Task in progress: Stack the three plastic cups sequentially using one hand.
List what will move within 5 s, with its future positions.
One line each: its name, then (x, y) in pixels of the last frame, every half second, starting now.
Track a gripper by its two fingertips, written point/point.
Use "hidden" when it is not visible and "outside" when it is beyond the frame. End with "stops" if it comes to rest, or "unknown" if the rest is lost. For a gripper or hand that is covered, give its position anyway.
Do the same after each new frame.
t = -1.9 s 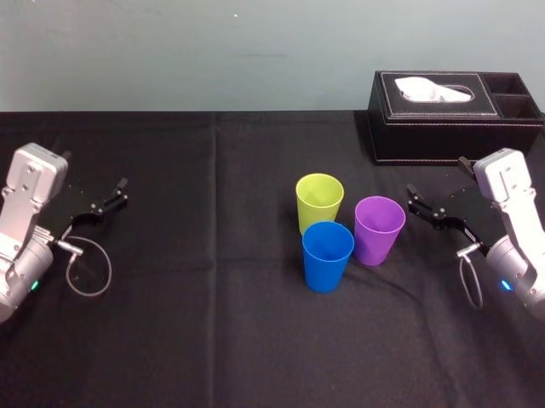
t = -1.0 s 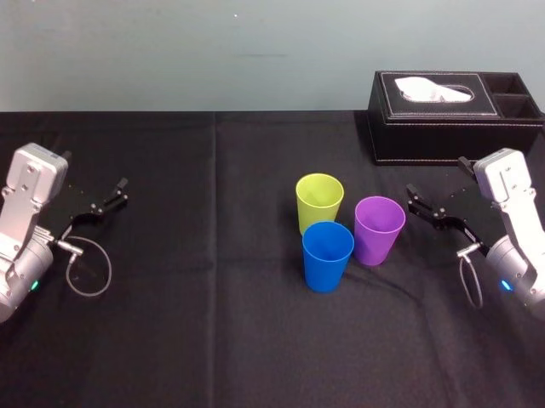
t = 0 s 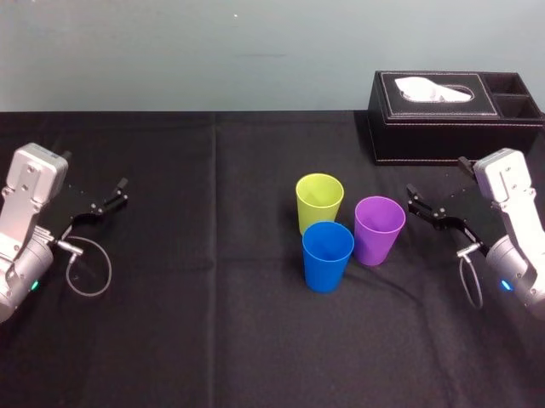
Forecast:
robot's right gripper: (409, 186)/(457, 162) (409, 186)/(457, 162) (409, 186)/(457, 161) (422, 178)/(473, 154) (446, 221)/(495, 196) (428, 261)/(472, 234) (400, 271)/(442, 245) (382, 261)/(425, 239) (364, 254)/(407, 232) (357, 246)/(400, 226) (357, 239)/(401, 219)

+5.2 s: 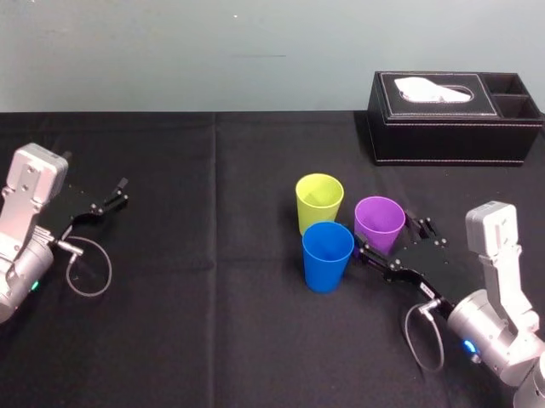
purple plastic cup: (377, 229) (374, 229) (374, 229) (374, 229) (373, 229) (371, 229) (387, 178) (350, 154) (336, 157) (322, 161) (319, 167)
robot's right gripper: (355, 234)/(400, 215) (351, 229)/(396, 211) (346, 227)/(391, 210) (345, 225)/(390, 209) (346, 225)/(387, 209) (349, 223)/(383, 210) (361, 170)/(395, 158) (324, 147)/(357, 131) (295, 149)/(327, 132) (292, 156)/(324, 139) (295, 164)/(326, 148)

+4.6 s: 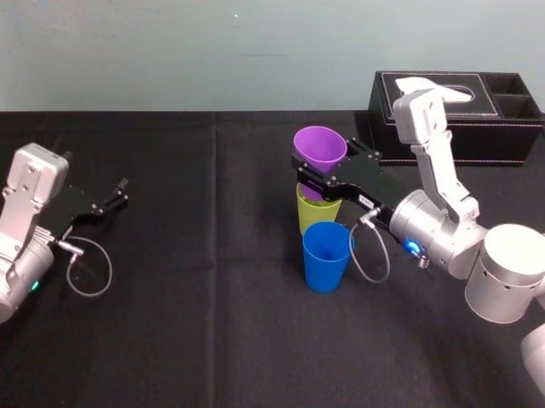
purple plastic cup: (319, 161) (319, 169) (319, 176) (319, 189) (319, 199) stops
robot's right gripper: (293, 157)/(325, 140) (295, 166)/(326, 150) (295, 175)/(326, 160) (293, 178)/(328, 160) (290, 179)/(331, 158) (320, 163)/(364, 142) (379, 202)/(421, 178) (383, 269)/(417, 236) (361, 299)/(391, 261) (335, 296)/(365, 259) (314, 282)/(346, 246)

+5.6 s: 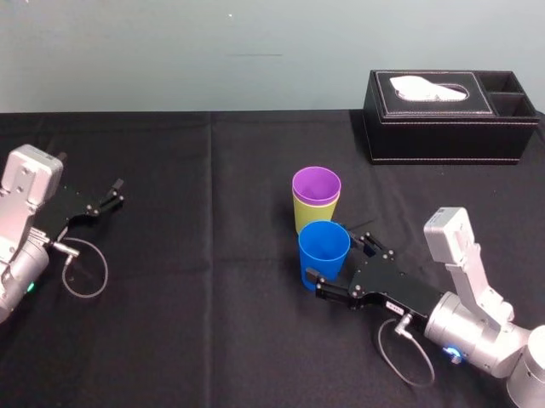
blue plastic cup: (324, 255) (324, 255) (325, 254) (331, 242) (336, 216) (329, 173) (316, 154) (318, 159) (319, 172) (320, 185) (320, 193)
robot's right gripper: (308, 270)/(342, 237) (303, 261)/(338, 231) (303, 260)/(337, 231) (307, 255)/(333, 233) (314, 220)/(341, 198) (304, 174)/(333, 149) (292, 156)/(321, 133) (296, 158)/(325, 137) (297, 160)/(326, 140) (293, 164)/(332, 136) (297, 163)/(338, 135)

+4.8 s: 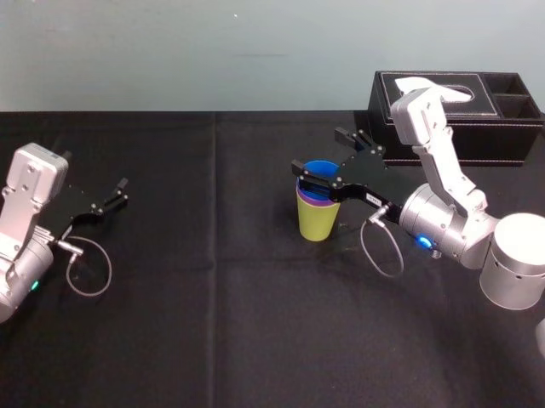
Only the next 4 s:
robot's right gripper: (292, 164)/(332, 136) (331, 149)/(376, 128) (358, 162)/(406, 146) (356, 170)/(404, 153) stops

